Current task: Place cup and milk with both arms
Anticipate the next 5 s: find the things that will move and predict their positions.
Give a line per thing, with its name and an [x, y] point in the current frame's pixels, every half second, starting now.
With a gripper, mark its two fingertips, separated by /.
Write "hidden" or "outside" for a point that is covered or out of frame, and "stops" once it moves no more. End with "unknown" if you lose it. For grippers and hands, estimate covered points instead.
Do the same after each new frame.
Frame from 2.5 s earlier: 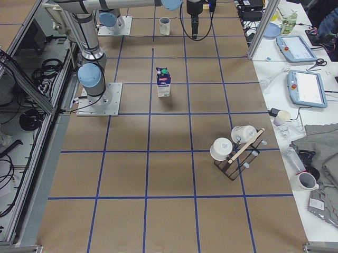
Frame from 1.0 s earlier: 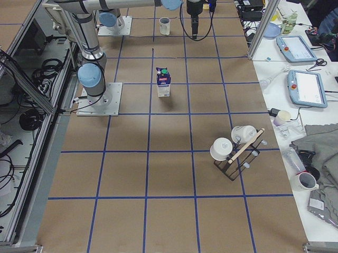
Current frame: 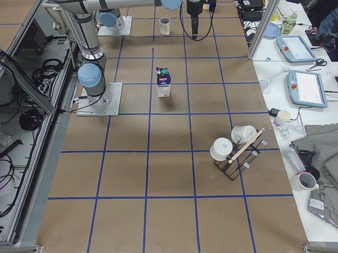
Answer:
left gripper: outside outside outside [166, 22]/[166, 19] [165, 22]/[165, 20] [166, 21]/[166, 19] [169, 20]/[169, 18] [172, 20]/[172, 18] [171, 26]/[171, 24] [168, 34]/[168, 32] [169, 39]/[169, 38]
right gripper: [194, 39]/[194, 35] [194, 39]/[194, 35] [194, 39]/[194, 35] [194, 39]/[194, 36] [189, 43]/[189, 39] [182, 49]/[181, 44] [177, 54]/[175, 49] [177, 59]/[174, 53] [173, 66]/[169, 60] [169, 73]/[164, 69] [167, 75]/[163, 72]

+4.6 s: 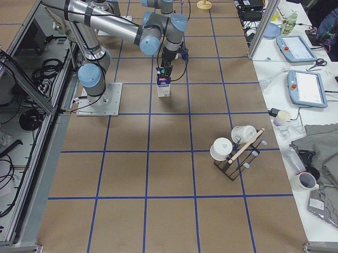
blue and white milk carton: [164, 82] [165, 83] [168, 81] [174, 68] [181, 56] [178, 56] [174, 56] [171, 56] stops
left gripper: [168, 36]/[168, 34] [169, 40]/[169, 39] [170, 44]/[170, 42] [170, 44]/[170, 43] [171, 45]/[171, 43] [171, 42]/[171, 40] [172, 38]/[172, 36] [172, 35]/[172, 32] outside outside outside
right gripper: [167, 75]/[162, 71] [167, 75]/[163, 72] [169, 72]/[166, 69] [176, 59]/[173, 56] [182, 46]/[180, 44] [179, 46]/[177, 43] [175, 47]/[173, 44] [172, 47]/[170, 43] [177, 41]/[175, 37] [181, 35]/[180, 31] [185, 30]/[185, 27]

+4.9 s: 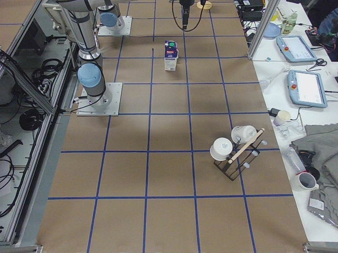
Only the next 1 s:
right gripper: [185, 30]/[185, 26] [185, 35]/[185, 31] [186, 40]/[186, 36]

